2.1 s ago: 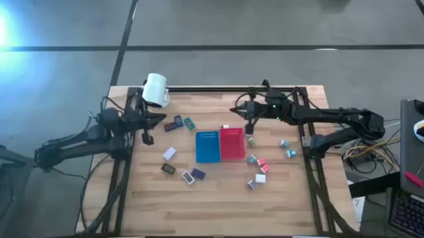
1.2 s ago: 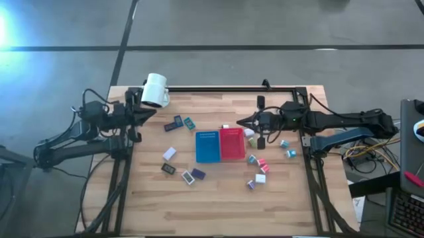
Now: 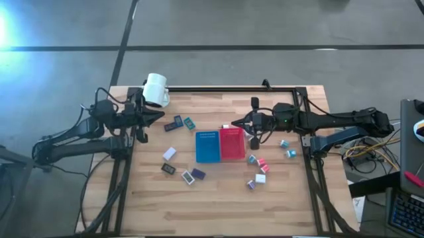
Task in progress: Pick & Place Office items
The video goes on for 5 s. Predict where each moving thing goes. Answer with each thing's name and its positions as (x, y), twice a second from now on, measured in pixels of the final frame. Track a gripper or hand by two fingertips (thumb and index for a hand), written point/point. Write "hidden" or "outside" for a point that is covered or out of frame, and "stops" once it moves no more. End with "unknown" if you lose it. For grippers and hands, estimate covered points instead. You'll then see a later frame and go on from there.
robot's left gripper: (165, 113)/(165, 114) (165, 113)/(165, 114) (165, 113)/(165, 115) (168, 115)/(168, 116) (171, 117)/(171, 118) (169, 115)/(169, 116) (169, 115)/(169, 117) (168, 114)/(168, 116) (169, 114)/(169, 115) (179, 115)/(179, 116) (178, 117)/(178, 118)
robot's right gripper: (232, 123)/(232, 123) (232, 121)/(232, 121) (232, 118)/(232, 118) (232, 118)/(232, 118) (233, 121)/(233, 121) (242, 126)/(242, 126) (253, 131)/(253, 131) (252, 131)/(252, 131) (242, 127)/(242, 127) (219, 120)/(219, 120) (224, 118)/(224, 118)

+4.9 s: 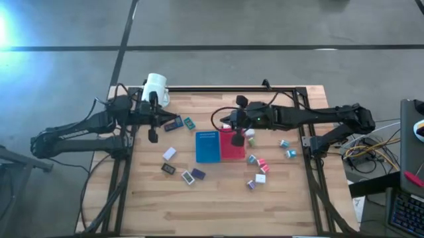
robot's right gripper: (222, 120)/(222, 119) (233, 125)/(233, 125) (250, 130)/(250, 130) (255, 139)/(256, 139) (258, 149)/(259, 148) (256, 150)/(259, 144) (252, 144)/(256, 138) (242, 140)/(246, 134) (245, 141)/(249, 135) stops

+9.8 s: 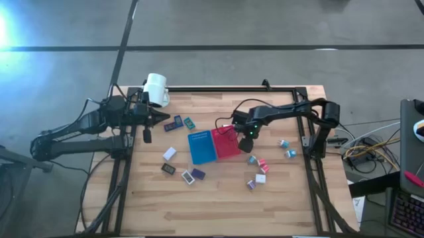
robot's right gripper: (246, 147)/(249, 141) (242, 145)/(245, 138) (243, 144)/(245, 140) (243, 144)/(245, 140) (242, 134)/(243, 130) (237, 131)/(238, 127) (227, 139)/(227, 135) (224, 139)/(225, 133) (225, 142)/(226, 133) (241, 139)/(243, 131) (230, 122)/(233, 112)

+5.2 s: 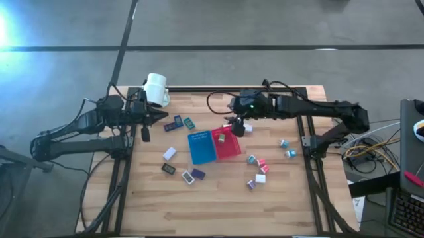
robot's left gripper: (169, 114)/(169, 115) (173, 127)/(173, 128) (171, 130)/(172, 131) (171, 126)/(171, 127) (171, 127)/(171, 128) (168, 129)/(168, 130) (165, 126)/(166, 127) (166, 124)/(166, 125) (163, 132)/(164, 133) (163, 128)/(163, 129) (159, 124)/(163, 131)
robot's right gripper: (224, 119)/(227, 109) (226, 132)/(229, 122) (226, 136)/(228, 126) (234, 138)/(236, 129) (236, 140)/(238, 131) (235, 141)/(237, 132) (232, 141)/(235, 132) stops

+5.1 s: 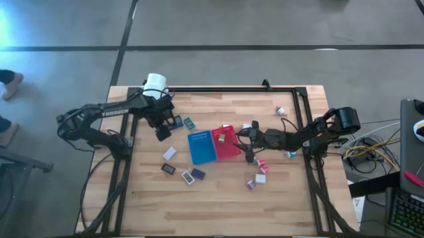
human hand: outside outside outside outside outside outside outside (97, 65)/(93, 76) (88, 69)/(83, 78) stops
robot's left gripper: (159, 124)/(163, 131) (166, 118)/(169, 126) (166, 120)/(169, 128) (167, 122)/(170, 130) (167, 123)/(170, 131) (167, 121)/(170, 129) (166, 120)/(169, 128) (165, 120)/(168, 129) (167, 119)/(171, 128) (167, 122)/(170, 130) (168, 123)/(169, 128)

